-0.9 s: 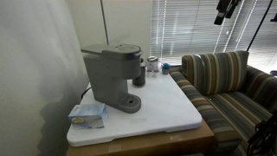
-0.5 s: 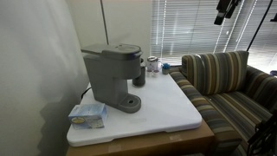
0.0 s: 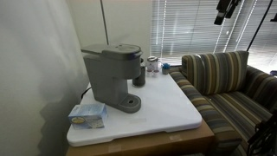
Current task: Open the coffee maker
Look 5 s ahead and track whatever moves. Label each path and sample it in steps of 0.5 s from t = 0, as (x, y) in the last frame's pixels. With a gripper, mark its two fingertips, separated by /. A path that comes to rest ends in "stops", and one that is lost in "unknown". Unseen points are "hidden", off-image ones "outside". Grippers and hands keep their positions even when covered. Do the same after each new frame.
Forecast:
gripper: (226, 18)/(218, 24) (225, 18)/(217, 24) (209, 6)/(201, 12) outside/(174, 1) outside/(151, 1) (155, 10)/(151, 14) (147, 17)/(142, 20) (140, 24)/(138, 25) (138, 24)/(138, 24) (135, 31)/(134, 31) (129, 41)/(129, 41)

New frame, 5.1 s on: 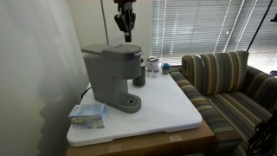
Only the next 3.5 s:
gray coffee maker: (112, 77) (112, 77) (112, 78) (114, 79) (118, 81) (123, 83) stops
gripper: (128, 42)/(128, 42) (124, 49)/(124, 49) (125, 50)/(125, 50) (126, 50)/(126, 50) (135, 53)/(135, 53) (139, 53)/(139, 53) (127, 30)/(126, 30) (129, 12)/(126, 13)

